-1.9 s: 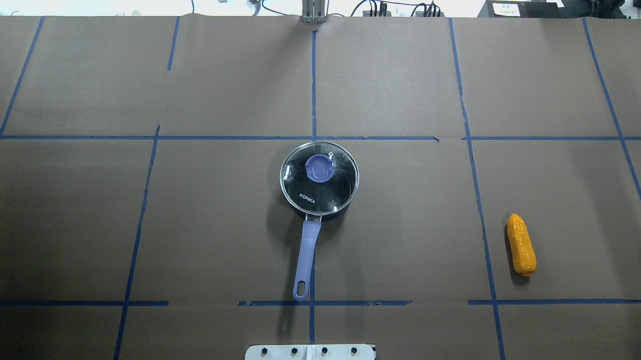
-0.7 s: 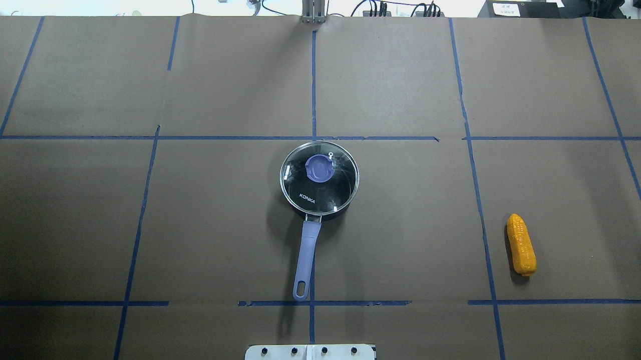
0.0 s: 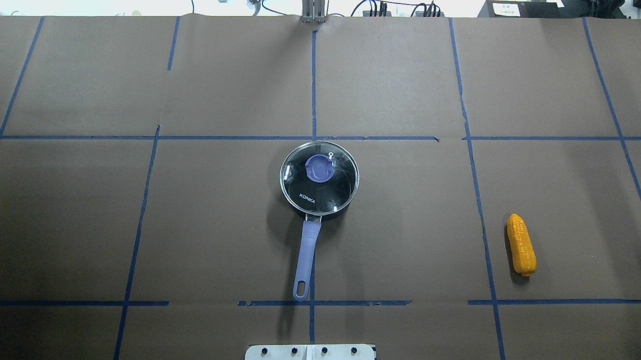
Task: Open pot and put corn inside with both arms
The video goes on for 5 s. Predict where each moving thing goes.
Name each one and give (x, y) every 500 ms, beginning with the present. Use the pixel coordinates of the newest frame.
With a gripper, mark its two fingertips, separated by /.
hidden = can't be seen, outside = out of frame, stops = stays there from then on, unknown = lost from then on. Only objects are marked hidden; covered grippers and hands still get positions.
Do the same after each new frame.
robot's left gripper: outside outside (57, 150)/(101, 148) (201, 164)/(247, 159) (261, 144)/(307, 138) (292, 157)/(336, 154) (301, 174)/(343, 172) (302, 174)/(343, 172) (297, 176)/(337, 174) (298, 176)/(338, 174) (303, 177)/(335, 175)

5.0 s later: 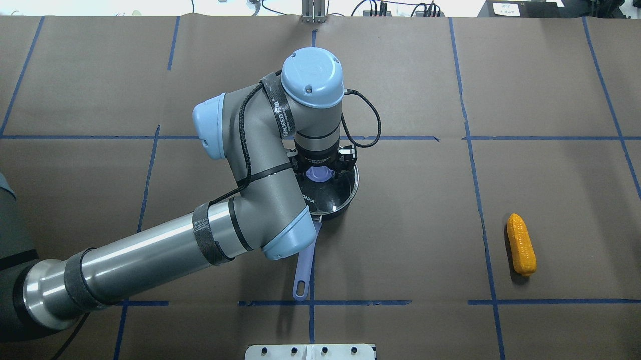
glass lid with purple knob: (319, 178) (321, 177) (309, 176) (290, 174) (270, 171) (249, 177) (231, 186) (232, 196) (229, 198) (226, 200) (223, 202)
robot's left gripper: (303, 177)/(335, 175) (307, 177)/(333, 176) (307, 176)/(334, 175) (299, 167)/(327, 166) (261, 169)/(289, 167) (223, 179)/(251, 176) (215, 185)/(243, 183) (218, 196)/(244, 194) (210, 200)/(235, 199) stops

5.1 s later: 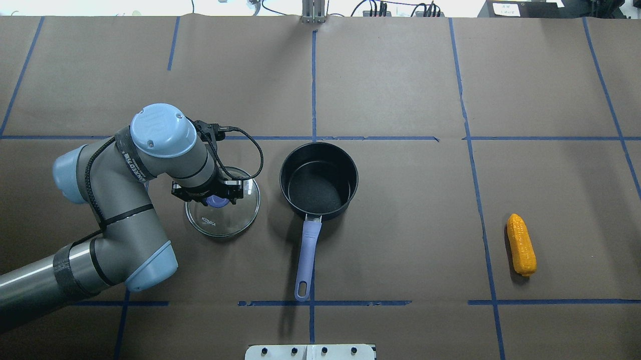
robot's left gripper: (209, 202)/(233, 201) (208, 202)/(234, 201) (200, 201)/(238, 199) (190, 193)/(231, 190) (166, 173)/(210, 170) (138, 145)/(184, 145) (99, 119)/(147, 122) (75, 104)/(124, 108) (60, 98)/(109, 102) (25, 93)/(73, 99) outside/(31, 94)
robot's right gripper: outside outside outside outside outside (584, 142)/(624, 149) (512, 181)/(551, 188) (501, 215)/(540, 220) (506, 239)/(546, 243) (508, 247)/(546, 250) (513, 249)/(530, 250)

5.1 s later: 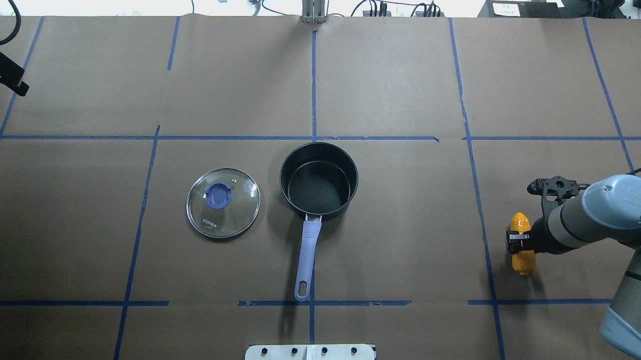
yellow corn cob: (522, 244) (517, 225) (478, 198) (416, 188) (353, 178) (318, 174) (313, 179) (315, 185) stops
robot's left gripper: outside/(24, 92) outside outside outside outside outside outside outside outside outside outside
robot's right gripper: (513, 247)/(529, 248) (509, 230)/(526, 232) (447, 191)/(465, 193) (384, 177)/(403, 178) (328, 173)/(346, 175) (303, 175)/(320, 177) (305, 175)/(322, 177) (298, 172)/(336, 177) (318, 146)/(359, 152) (407, 108)/(451, 110) (494, 90)/(538, 88)

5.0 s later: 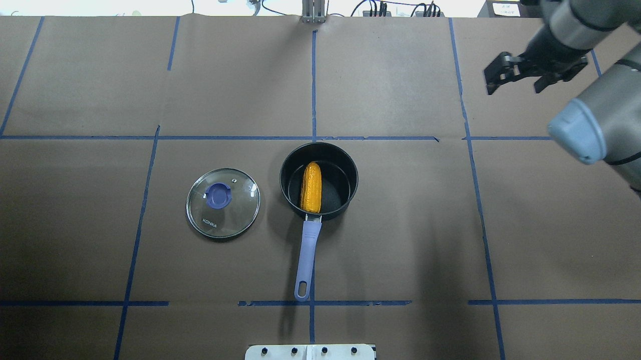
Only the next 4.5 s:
robot's right gripper: (495, 90)/(539, 88) (592, 100)/(634, 94) outside outside outside outside stops

